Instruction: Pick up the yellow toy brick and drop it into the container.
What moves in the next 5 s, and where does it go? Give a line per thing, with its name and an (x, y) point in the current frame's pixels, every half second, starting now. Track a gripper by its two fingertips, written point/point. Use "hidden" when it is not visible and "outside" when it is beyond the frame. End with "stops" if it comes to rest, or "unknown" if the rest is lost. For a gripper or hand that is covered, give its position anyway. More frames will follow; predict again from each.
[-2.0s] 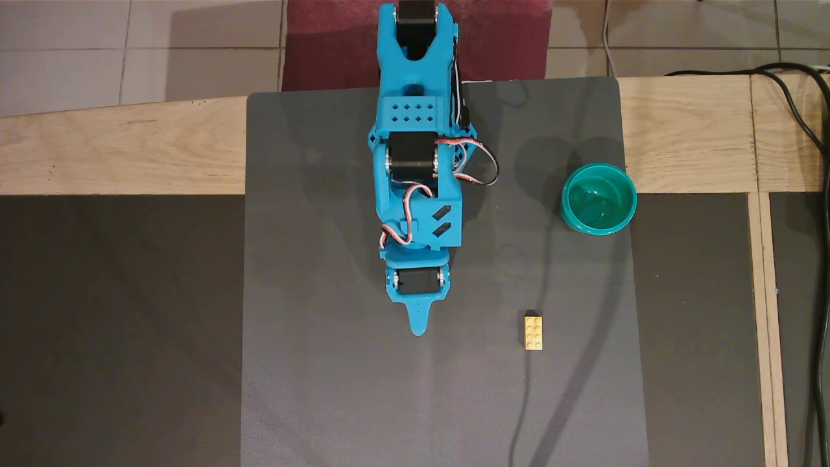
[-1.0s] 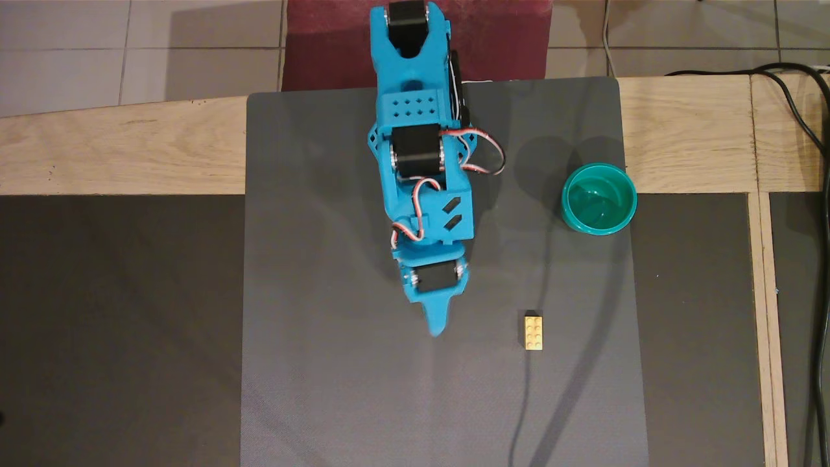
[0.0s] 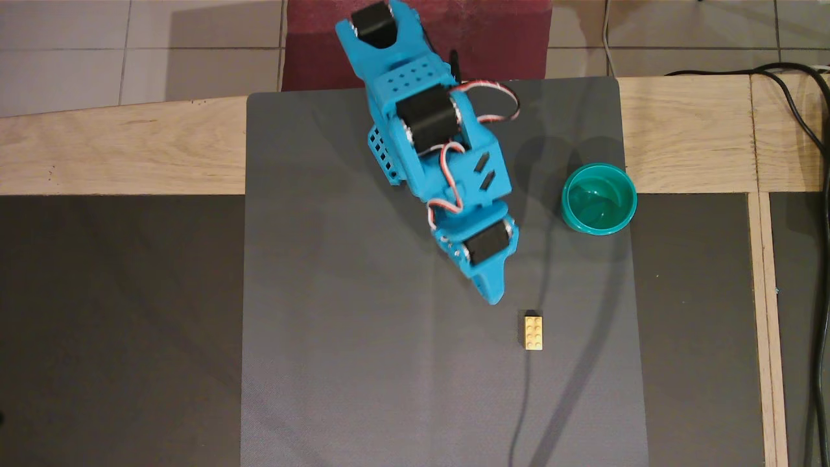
blue robot gripper: (494, 304)/(490, 297) (519, 343)/(510, 335) (542, 348)/(529, 341) (560, 311)/(549, 310) (555, 318)/(543, 317) (551, 322)/(536, 321) (543, 329)/(513, 330) (545, 327)/(508, 329) (550, 323)/(512, 324) (550, 327)/(515, 328) (533, 328)/(515, 328)

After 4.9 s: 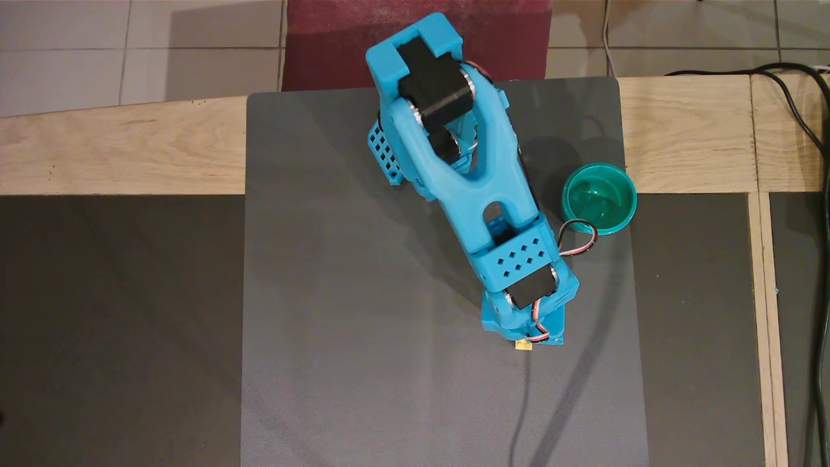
yellow toy brick: (524, 332) (524, 332) (581, 282) (592, 220) (600, 198) (598, 197) (608, 181) (593, 198) (584, 209) stops
blue robot gripper: (533, 328)/(515, 328) (533, 328)/(515, 328) (591, 275)/(571, 278) (602, 213)/(581, 216) (611, 191)/(589, 195) (609, 191)/(588, 195) (621, 172)/(598, 177) (620, 183)/(592, 188) (571, 222)/(548, 222) (450, 304)/(446, 291) (439, 308)/(436, 297)

